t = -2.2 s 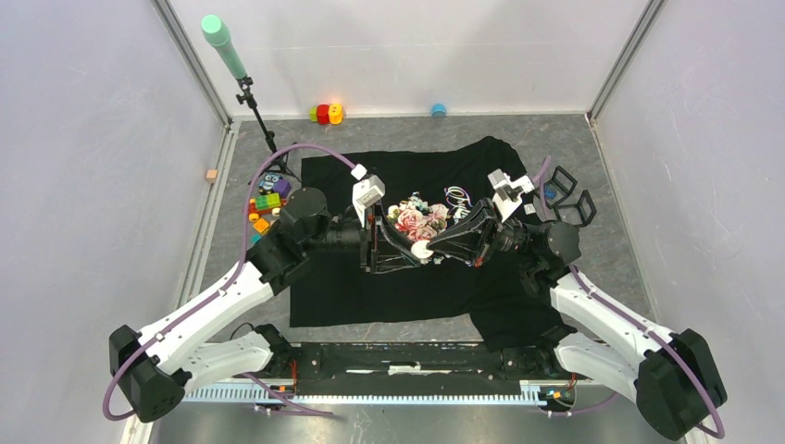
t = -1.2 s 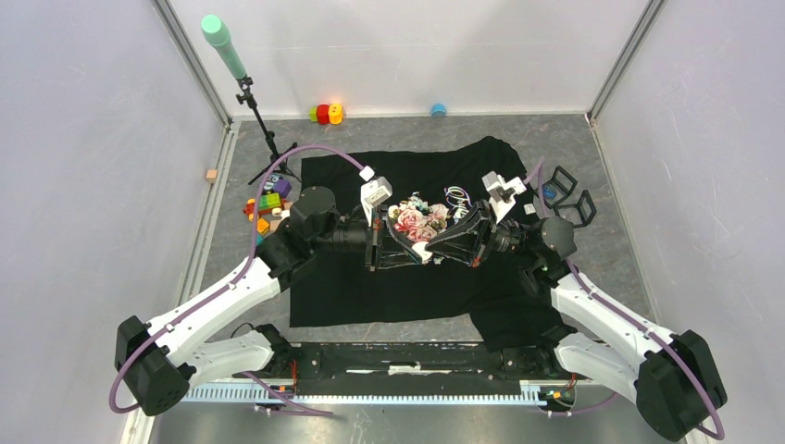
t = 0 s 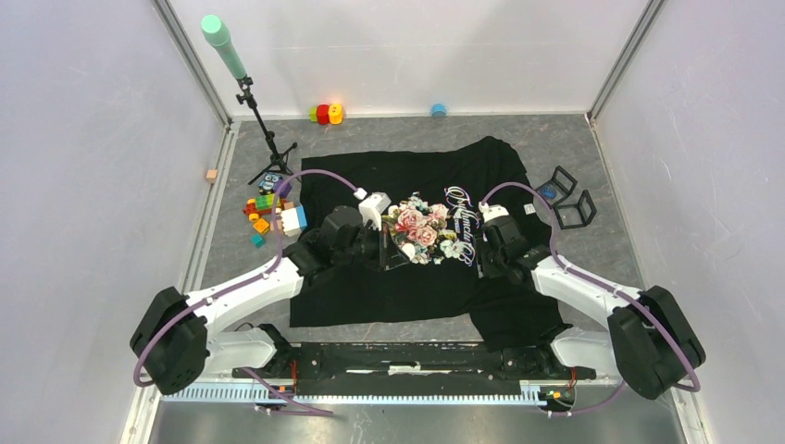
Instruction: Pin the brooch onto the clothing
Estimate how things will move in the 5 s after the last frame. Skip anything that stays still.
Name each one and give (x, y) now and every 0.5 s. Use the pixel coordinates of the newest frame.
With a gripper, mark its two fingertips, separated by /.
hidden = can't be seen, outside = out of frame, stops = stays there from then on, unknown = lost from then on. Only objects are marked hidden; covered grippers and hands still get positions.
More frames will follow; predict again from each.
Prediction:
white round brooch: (408, 250) (412, 253) (415, 255) (420, 259) (425, 263) (430, 263) (436, 261) (442, 259) (450, 257) (457, 256) (460, 255)
robot's left gripper: (408, 258)/(408, 258) (411, 259)/(411, 259) (415, 267)/(415, 267) (425, 270)/(425, 270) (426, 272)/(426, 272) (426, 273)/(426, 273) (433, 273)/(433, 273) (442, 265)/(442, 265) (454, 264)/(454, 264) stops
robot's right gripper: (479, 265)/(492, 263) (477, 263)/(485, 261) (480, 262)/(480, 262) (479, 264)/(487, 262) (477, 261)/(484, 259) (476, 259)/(481, 258) (478, 259)/(481, 259) (478, 259)/(478, 259) (480, 257)/(480, 257) (473, 256)/(473, 256) (465, 260)/(465, 260)

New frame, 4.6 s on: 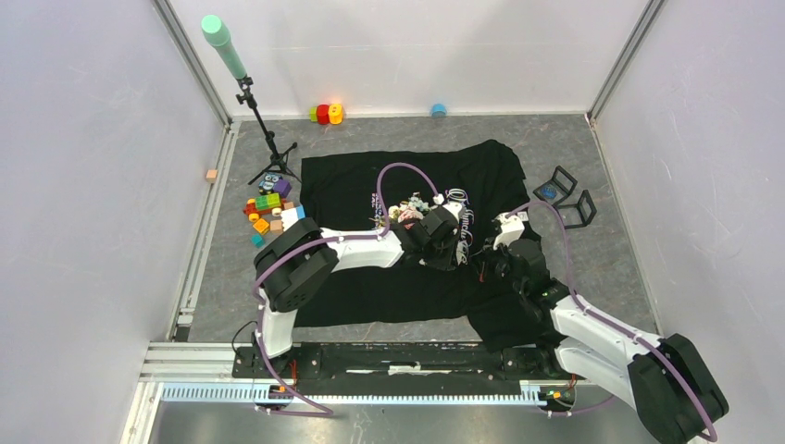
robot's right gripper: (470, 257)/(470, 257) (463, 262)/(463, 262) (462, 264)/(462, 264) (463, 268)/(463, 268) (463, 261)/(476, 256) (477, 258)/(490, 255) (473, 266)/(481, 262) (471, 265)/(480, 261) (467, 270)/(473, 265) stops

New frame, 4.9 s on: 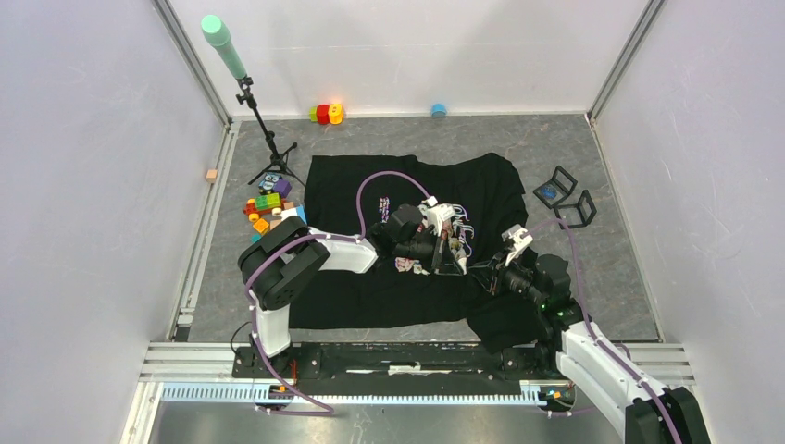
black floral T-shirt: (420, 247) (420, 247) (420, 247) (420, 247) (419, 248) (416, 251) (411, 260) stops
white round brooch: (461, 261) (460, 261) (461, 260) (464, 257) (461, 259) (454, 265) (444, 276) (445, 277) (445, 279) (445, 282) (443, 287)
robot's left gripper: (463, 272)/(463, 272) (463, 274)/(463, 274) (463, 269)/(463, 269) (465, 266)/(465, 266) (465, 268)/(465, 268) (452, 273)/(452, 273) (442, 284)/(442, 284) (442, 285)/(442, 285) (443, 288)/(443, 288) (442, 294)/(442, 294) (441, 298)/(441, 298)
robot's right gripper: (468, 268)/(470, 266) (467, 267)/(467, 267) (467, 270)/(467, 270) (467, 268)/(473, 264) (467, 264)/(473, 259) (453, 276)/(465, 257) (448, 283)/(455, 264) (448, 284)/(452, 272) (446, 284)/(447, 279) (444, 289)/(445, 286) (443, 292)/(443, 290)

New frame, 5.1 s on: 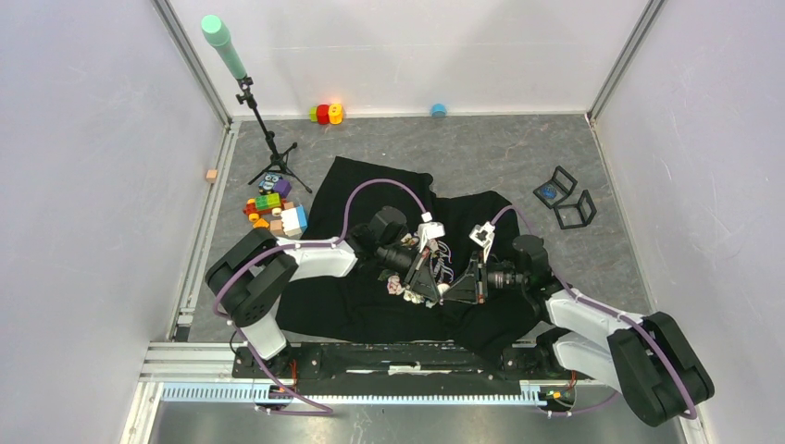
robot's left gripper: (441, 299)/(441, 299) (441, 299)/(441, 299) (441, 298)/(441, 298) (440, 296)/(440, 296) (444, 290)/(444, 290) (448, 288)/(448, 288) (453, 287)/(453, 287) (447, 286)/(459, 289) (427, 253)/(451, 265) (345, 189)/(373, 187) (291, 189)/(325, 186)
robot's right gripper: (443, 293)/(444, 291) (443, 292)/(444, 291) (442, 290)/(444, 289) (442, 288)/(444, 288) (446, 283)/(448, 282) (451, 281)/(453, 280) (454, 281)/(459, 279) (454, 275)/(468, 266) (464, 237)/(490, 228) (501, 196)/(537, 195) (528, 186)/(559, 189)

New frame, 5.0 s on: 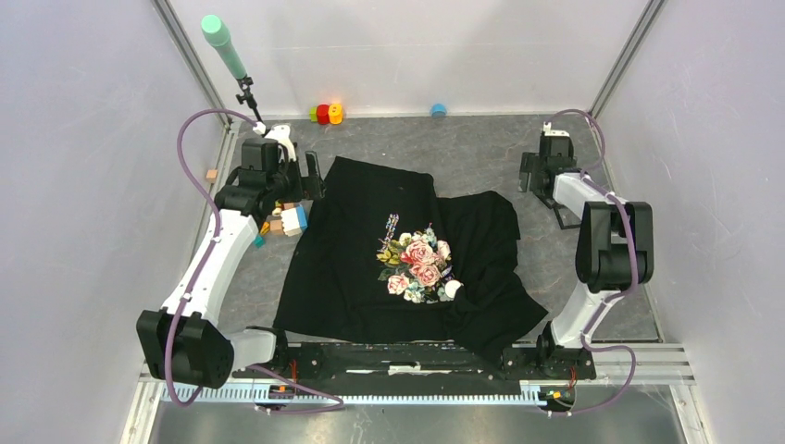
blue round brooch with white back: hidden (549, 193) (548, 193) (544, 194) (538, 196) (530, 199) (526, 200) stops
robot's right gripper: (530, 186)/(560, 189) (533, 179)/(561, 182) (534, 186)/(559, 189) (536, 187)/(550, 189) (542, 181)/(548, 182) (532, 192)/(548, 193) (520, 193)/(539, 194) (519, 198)/(538, 199) (520, 197)/(538, 198) (523, 196)/(535, 198) (523, 199)/(530, 201)

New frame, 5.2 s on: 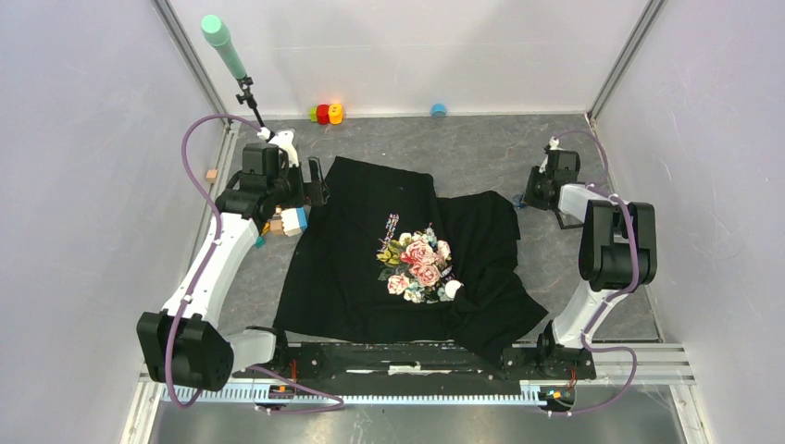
blue round brooch with white back: (519, 200) (515, 197) (512, 194) (481, 200) (430, 216) hidden hidden hidden (386, 219) (381, 213) (380, 213)
robot's left gripper: (294, 194)/(328, 192) (295, 194)/(329, 192) (298, 194)/(331, 192) (345, 201)/(369, 204) (379, 228)/(393, 211) (390, 234)/(397, 212) (394, 226)/(395, 220) (394, 222)/(394, 221) (384, 206)/(384, 206) (380, 199)/(380, 199) (379, 200)/(379, 200)
robot's right gripper: (523, 200)/(528, 202) (519, 198)/(519, 198) (524, 191)/(524, 191) (486, 198)/(486, 198) (416, 222)/(416, 222) (399, 226)/(399, 226) (397, 230)/(397, 230) (396, 234)/(397, 231) (402, 232)/(419, 215) (393, 222)/(404, 213) (386, 226)/(388, 222)

